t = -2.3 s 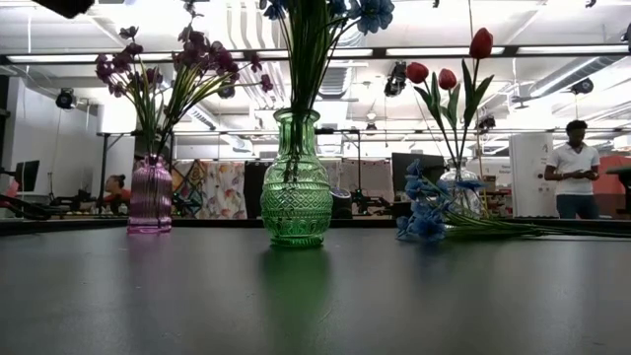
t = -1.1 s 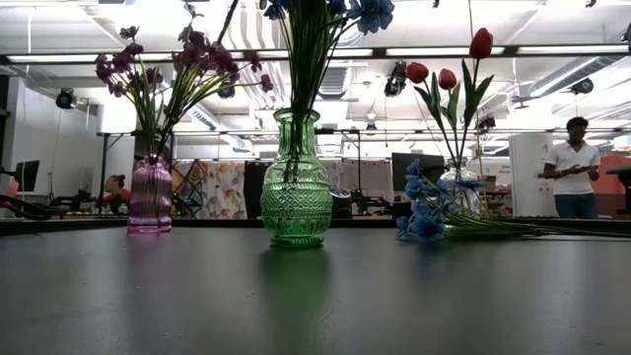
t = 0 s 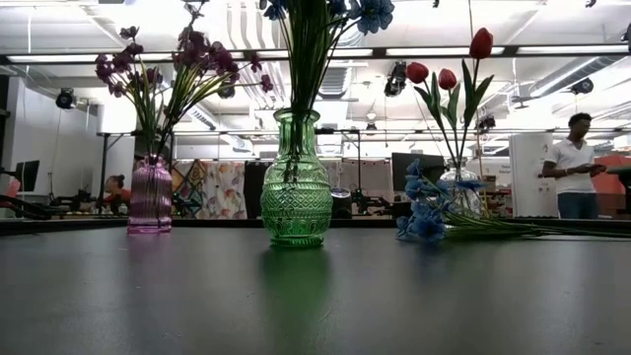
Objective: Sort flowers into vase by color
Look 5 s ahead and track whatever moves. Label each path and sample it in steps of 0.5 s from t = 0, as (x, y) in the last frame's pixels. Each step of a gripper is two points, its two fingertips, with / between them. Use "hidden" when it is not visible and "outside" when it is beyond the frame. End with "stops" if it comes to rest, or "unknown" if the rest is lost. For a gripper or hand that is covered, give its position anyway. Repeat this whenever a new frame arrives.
purple flower bunch: (195, 15) (161, 22) (153, 36) (164, 43) (177, 53) (185, 61) (188, 70) (189, 76) (190, 76) (191, 79) (189, 73)
left gripper: outside outside (170, 9)/(164, 11) (172, 26)/(166, 29) (179, 48)/(173, 51) (184, 61)/(178, 64) (185, 78)/(179, 81) (185, 83)/(179, 86) (190, 79)/(178, 84) (185, 90)/(172, 97) (186, 85)/(168, 91)

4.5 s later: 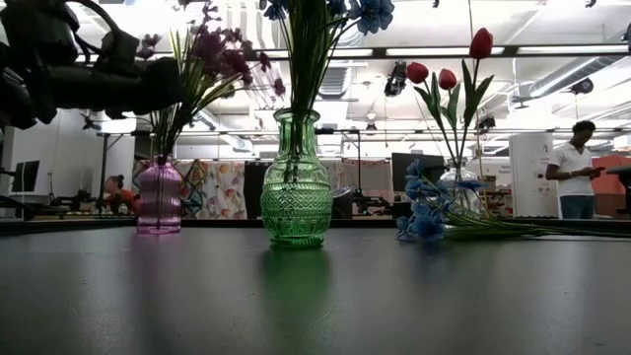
purple flower bunch: (191, 79) (189, 73) (187, 69) (186, 69) (186, 65) (188, 64) (189, 64) (190, 63) (189, 63) (187, 65) (188, 77)
left gripper: (185, 90)/(172, 97) (186, 85)/(168, 91) (186, 82)/(166, 87) (187, 83)/(166, 88) (187, 78)/(167, 83) (188, 74)/(172, 79) (189, 70)/(177, 74) (189, 67)/(181, 71) (185, 72)/(178, 75) (182, 78)/(176, 81) (184, 88)/(178, 91)

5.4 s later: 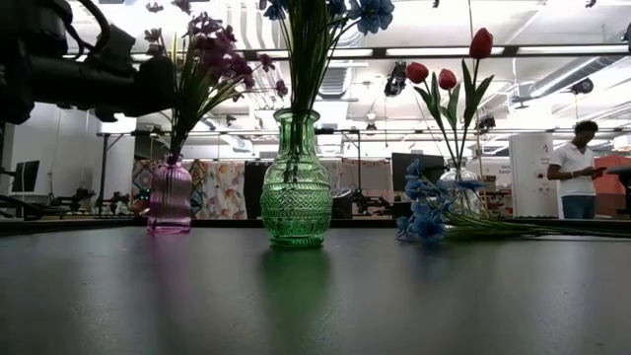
purple flower bunch: (191, 83) (191, 83) (191, 83) (191, 87) (190, 92) (189, 97) (188, 100) (185, 101) (168, 99) (166, 99) (160, 99)
purple flower bunch: (187, 106) (188, 106) (188, 106) (189, 106) (189, 106) (189, 106) (189, 106) (188, 106) (174, 105) (173, 105) (166, 105)
left gripper: (184, 96)/(178, 99) (183, 89)/(177, 92) (182, 82)/(176, 85) (183, 90)/(177, 93) (184, 98)/(178, 101) (185, 106)/(179, 109) (185, 103)/(179, 106) (182, 101)/(175, 104) (180, 103)/(166, 104) (184, 96)/(158, 98) (185, 96)/(151, 100)

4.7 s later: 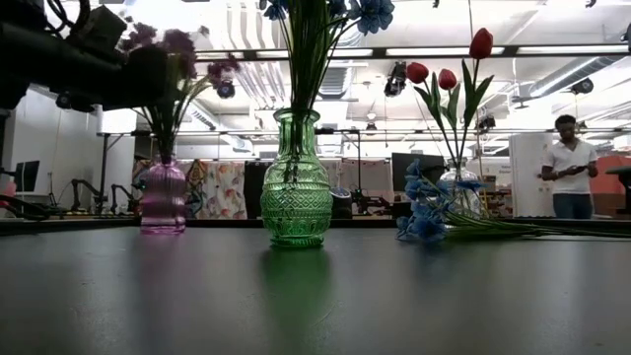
pink glass vase: (164, 194) (160, 194) (158, 194) (157, 194) (157, 194) (157, 194) (142, 194) (133, 193) (132, 193) (126, 193) (123, 193)
purple flower bunch: (161, 100) (160, 99) (158, 98) (156, 97) (155, 97) (155, 97) (143, 91) (135, 90) (134, 90) (128, 90) (126, 91)
purple flower bunch: (168, 105) (166, 105) (163, 103) (162, 103) (162, 103) (162, 103) (148, 101) (139, 101) (138, 101) (134, 101) (132, 102)
left gripper: (184, 96)/(154, 99) (185, 97)/(149, 101) (182, 96)/(147, 104) (180, 95)/(145, 107) (181, 98)/(147, 109) (183, 101)/(149, 112) (169, 90)/(137, 102) (165, 86)/(132, 99) (162, 131)/(130, 138) (155, 142)/(127, 148) (156, 120)/(128, 129)

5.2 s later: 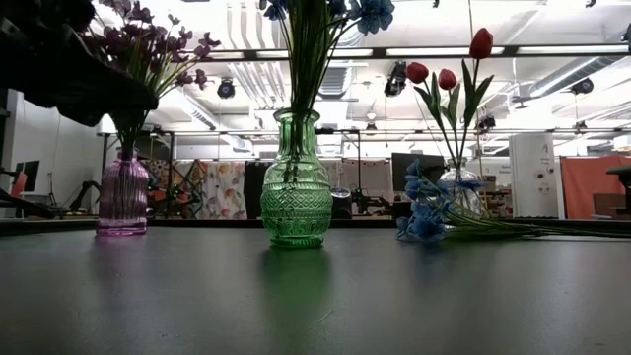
blue flower bunch: (475, 214) (475, 214) (475, 214) (475, 214) (475, 214) (475, 214) (475, 214) (475, 214) (475, 214) (475, 214) (465, 149)
left gripper: (159, 102)/(130, 114) (73, 185)/(65, 185) (111, 178)/(104, 179) (112, 186)/(105, 188) (105, 182)/(98, 183) (132, 106)/(126, 106) (154, 36)/(148, 35) outside outside outside outside
right gripper: outside outside outside outside outside outside (485, 73)/(478, 71) (506, 138)/(499, 132) (514, 191)/(508, 186) (514, 238)/(509, 234) (489, 161)/(484, 158)

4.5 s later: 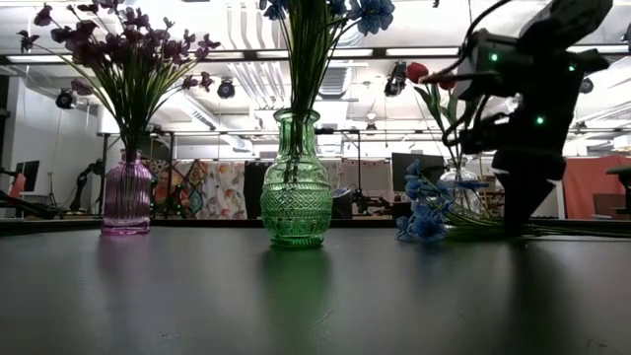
blue flower bunch: (475, 214) (465, 149) (456, 83) (446, 18) (445, 6) hidden (278, 8) (283, 12) (289, 17) (295, 29) (302, 42)
right gripper: (514, 238)/(509, 234) (489, 161)/(484, 158) (464, 85)/(459, 82) (439, 9)/(434, 6) outside outside outside outside outside outside outside

